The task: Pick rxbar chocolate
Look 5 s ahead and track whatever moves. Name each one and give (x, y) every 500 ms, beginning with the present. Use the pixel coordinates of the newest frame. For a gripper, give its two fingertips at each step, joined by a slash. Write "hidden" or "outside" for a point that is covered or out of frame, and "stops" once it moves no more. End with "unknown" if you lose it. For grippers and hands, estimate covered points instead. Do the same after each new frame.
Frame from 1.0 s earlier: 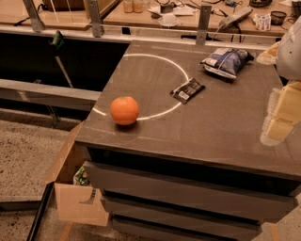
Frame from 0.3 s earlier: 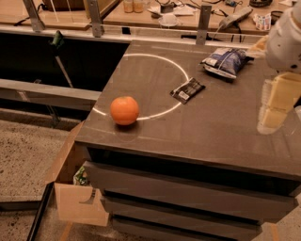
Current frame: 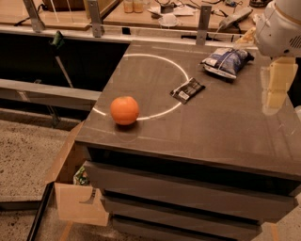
black chocolate rxbar: (188, 90) (188, 90) (188, 90) (188, 90) (188, 90) (188, 90) (188, 90) (188, 91) (188, 92) (191, 95) (191, 96)
robot gripper: (234, 46)/(269, 112) (222, 40)/(265, 100) (213, 41)/(259, 98) (202, 46)/(252, 96) (191, 53)/(243, 96) (182, 61)/(233, 98) (178, 69)/(223, 102) (178, 78)/(214, 104) (180, 84)/(205, 102) (184, 87)/(201, 99) (185, 88)/(200, 98)

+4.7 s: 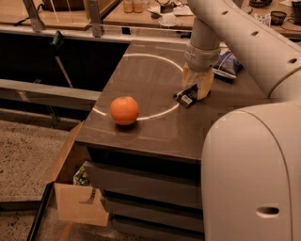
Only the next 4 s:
black chocolate rxbar: (191, 96) (191, 96) (191, 96) (192, 96) (193, 95) (196, 82) (204, 53) (208, 38) (206, 44)
robot gripper: (185, 88)/(200, 98) (185, 88)/(200, 98) (185, 88)/(200, 98) (185, 88)/(200, 98) (186, 87)/(201, 97) (191, 74)/(205, 87) (202, 42)/(212, 63) (207, 25)/(214, 51) (205, 32)/(210, 58)

